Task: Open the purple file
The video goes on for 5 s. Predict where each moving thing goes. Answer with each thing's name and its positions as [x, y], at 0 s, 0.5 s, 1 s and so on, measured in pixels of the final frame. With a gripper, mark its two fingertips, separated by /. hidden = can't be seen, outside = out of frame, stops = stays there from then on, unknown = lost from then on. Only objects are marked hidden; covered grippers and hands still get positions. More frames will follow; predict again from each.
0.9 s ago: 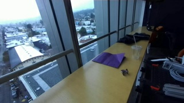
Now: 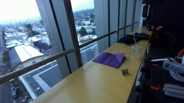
purple file folder: [110, 60] [110, 60] [110, 60] [110, 60] [110, 60] [110, 60] [110, 60] [109, 59] [109, 58] [108, 56] [109, 45]
gripper: [148, 20]/[145, 23] [135, 35]/[131, 38] [128, 42]/[123, 45] [126, 47]/[121, 49] [126, 49]/[121, 52] [127, 50]/[122, 53] [127, 53]/[121, 56] [125, 55]/[121, 57] [124, 56]/[122, 57] [122, 49]/[122, 49] [121, 34]/[121, 34]

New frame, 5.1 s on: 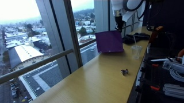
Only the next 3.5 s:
purple file folder: [110, 42] [111, 50] [112, 51] [112, 53] [110, 55] [110, 55] [109, 64] [109, 64]
gripper: [121, 32]/[121, 32] [124, 41]/[124, 41] [127, 48]/[127, 48] [126, 49]/[126, 49] [123, 50]/[123, 50] [122, 46]/[121, 50] [120, 36]/[118, 40] [126, 32]/[124, 35]

